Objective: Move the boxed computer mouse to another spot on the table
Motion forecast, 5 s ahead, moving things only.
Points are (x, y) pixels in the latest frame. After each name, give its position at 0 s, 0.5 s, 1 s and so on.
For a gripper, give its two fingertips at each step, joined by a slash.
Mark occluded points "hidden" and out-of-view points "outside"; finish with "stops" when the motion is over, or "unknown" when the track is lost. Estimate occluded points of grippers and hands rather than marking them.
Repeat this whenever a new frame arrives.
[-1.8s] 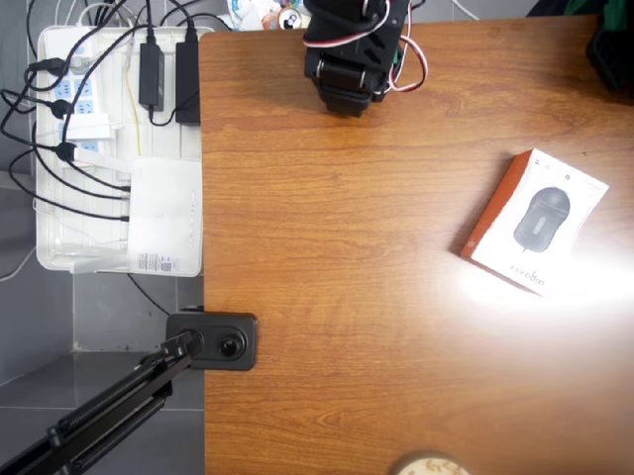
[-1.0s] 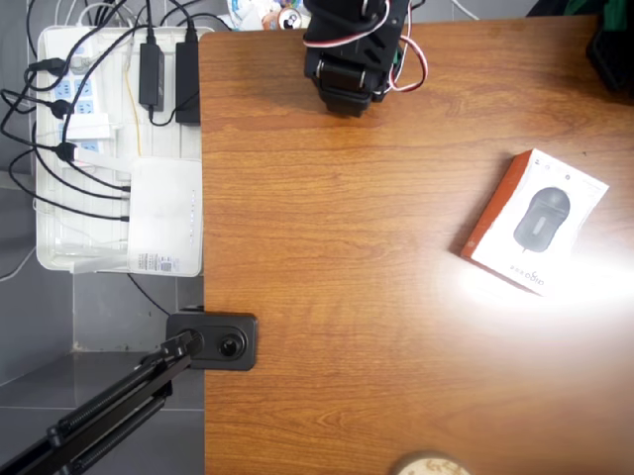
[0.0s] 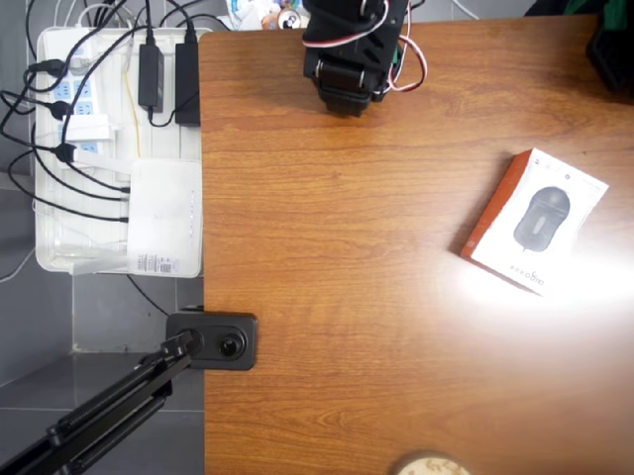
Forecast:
black robot gripper: outside outside outside outside outside outside (534, 214)/(577, 229) (488, 181)/(625, 228) (483, 172)/(605, 242) (478, 170)/(588, 233) (495, 178)/(589, 231)

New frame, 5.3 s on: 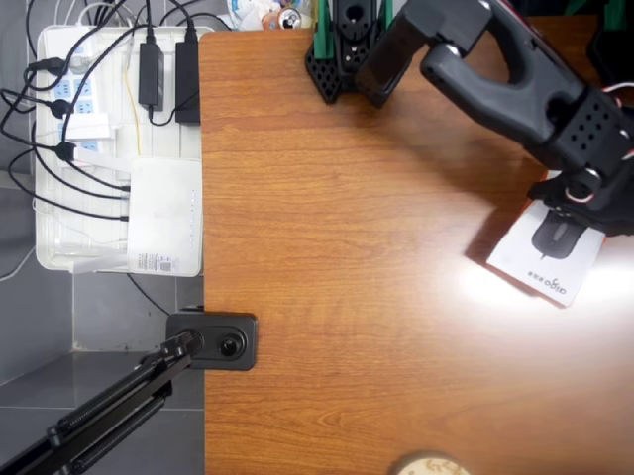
boxed computer mouse: (558, 236) (426, 317) (289, 248) (277, 221) (277, 251) (273, 264) stops
black robot gripper: (528, 193)/(604, 233) (441, 268)/(466, 338) (318, 213)/(302, 289) (300, 191)/(282, 265) (302, 218)/(287, 291) (301, 226)/(284, 307) (279, 278)/(235, 379) (226, 354)/(202, 406) outside outside outside

